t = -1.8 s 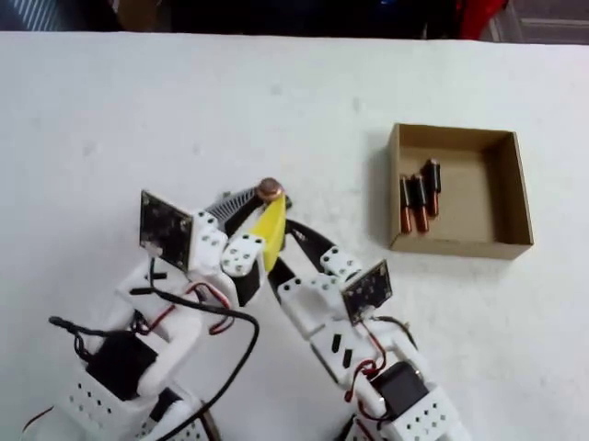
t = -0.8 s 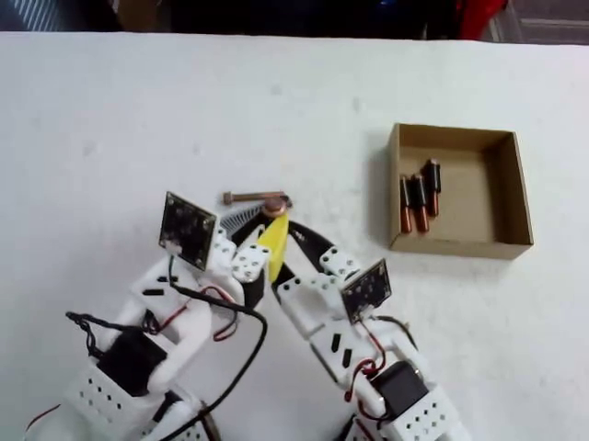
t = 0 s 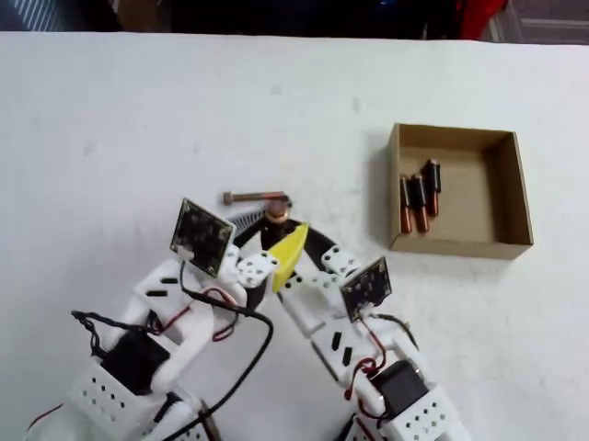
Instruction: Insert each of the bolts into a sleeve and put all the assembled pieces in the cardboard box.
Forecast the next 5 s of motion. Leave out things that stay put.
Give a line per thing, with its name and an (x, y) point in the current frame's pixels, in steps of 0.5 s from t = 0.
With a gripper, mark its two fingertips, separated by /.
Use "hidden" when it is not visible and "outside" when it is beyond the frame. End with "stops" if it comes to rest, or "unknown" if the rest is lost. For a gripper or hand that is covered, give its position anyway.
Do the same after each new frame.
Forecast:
copper-colored bolt: (279, 230) (279, 232) (278, 234) (278, 236) (278, 238) (294, 232) (332, 222) (380, 204) (422, 178) hidden (448, 196)
black sleeve: (278, 236) (278, 237) (277, 238) (277, 239) (278, 241) (293, 234) (332, 222) (380, 204) (422, 176) hidden (449, 186)
left gripper: (269, 209)/(307, 223) (256, 196)/(293, 208) (242, 183)/(278, 193) (229, 169)/(263, 178) (176, 167)/(182, 170) (165, 194)/(169, 196) (160, 219)/(165, 220) (155, 234)/(161, 235) (158, 242)/(165, 243) stops
right gripper: (264, 229)/(285, 220) (264, 229)/(285, 220) (264, 229)/(285, 220) (263, 230)/(285, 220) (264, 231)/(286, 221) (281, 224)/(303, 216) (320, 213)/(343, 207) (367, 195)/(390, 193) (410, 172)/(433, 172) (436, 169)/(458, 170) (439, 180)/(459, 182)

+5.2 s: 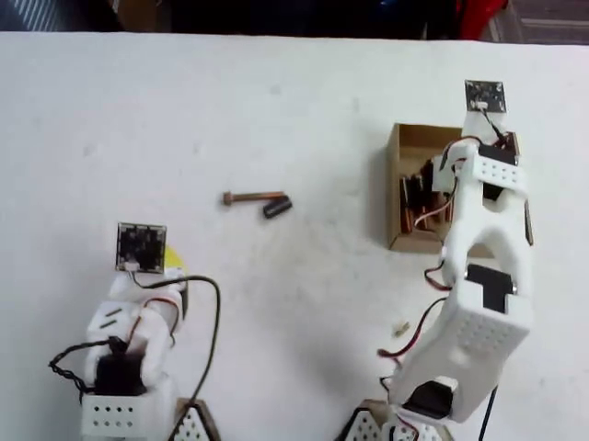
left gripper: (159, 244)/(166, 245) (159, 244)/(166, 245) (146, 244)/(153, 245) (127, 246)/(133, 247) (127, 247)/(133, 248) (127, 254)/(133, 255) (118, 256)/(124, 257) stops
right gripper: (439, 184)/(459, 186) (436, 183)/(464, 187) (398, 174)/(425, 172) (323, 185)/(348, 172) (283, 211)/(296, 188) (278, 216)/(283, 191) (275, 220)/(275, 194) (277, 219)/(276, 195) (278, 218)/(275, 196) (277, 217)/(274, 197) (272, 216)/(274, 199)

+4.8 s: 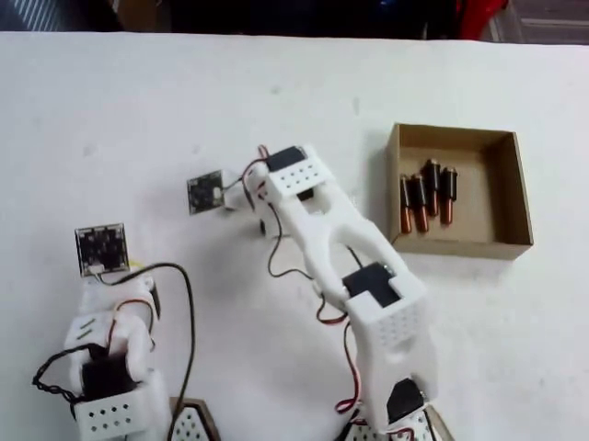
right gripper: (274, 218)/(271, 199) (268, 214)/(279, 199) (290, 207)/(304, 196) (312, 200)/(329, 193) (311, 201)/(328, 194) (310, 201)/(326, 193) (310, 200)/(327, 192) (318, 193)/(334, 186) (327, 182)/(344, 174) (341, 171)/(360, 163) (363, 180)/(385, 171)

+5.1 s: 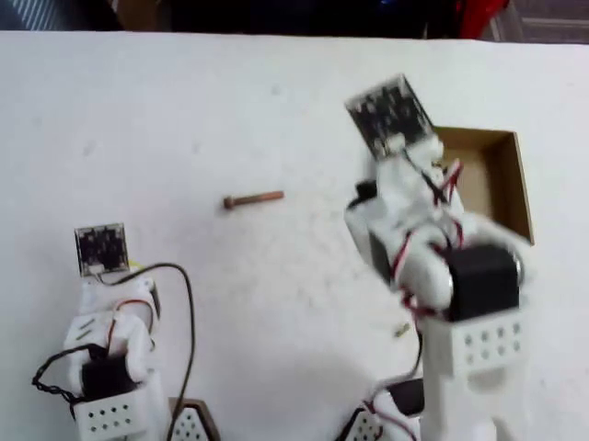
black sleeve: hidden hidden (357, 234) (356, 237) (354, 240) (354, 243) (353, 246) stops
left gripper: (117, 256)/(123, 257) (118, 259)/(124, 260) (118, 260)/(124, 261) (130, 256)/(136, 257) (147, 248)/(154, 249) (166, 238)/(173, 240) (184, 229)/(191, 231) (214, 212)/(223, 214) (234, 204)/(258, 200) (243, 208)/(288, 198) (227, 199)/(265, 171)
right gripper: (367, 182)/(389, 173) (356, 229)/(378, 220) (348, 236)/(369, 230) (345, 239)/(366, 233) (343, 242)/(366, 236) (343, 245)/(365, 238) (342, 248)/(364, 241) stops

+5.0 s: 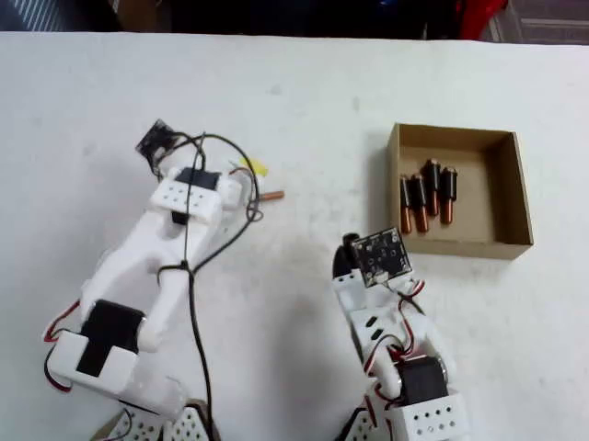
left gripper: (227, 199)/(265, 171) (229, 201)/(262, 169) (230, 202)/(260, 168) (228, 201)/(259, 168) (218, 198)/(252, 172) (207, 198)/(242, 187) (210, 200)/(243, 208) (218, 188)/(240, 211) (221, 184)/(227, 213) (223, 184)/(227, 215) (227, 185)/(230, 216)

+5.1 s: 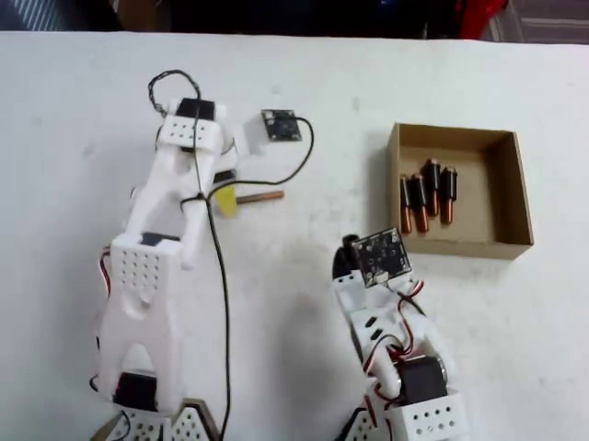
copper-colored bolt: (253, 199) (252, 195) (252, 190) (252, 190) (248, 203) (248, 204) (230, 213) (217, 233) (213, 249) (215, 246) (215, 254)
left gripper: (227, 186)/(230, 216) (236, 186)/(236, 207) (235, 185)/(234, 198) (236, 185)/(235, 198) (237, 197)/(237, 210) (236, 198)/(236, 211) (219, 206)/(218, 219) (206, 224)/(202, 236) (204, 236)/(196, 248) (209, 232)/(198, 243) (210, 237)/(199, 248)

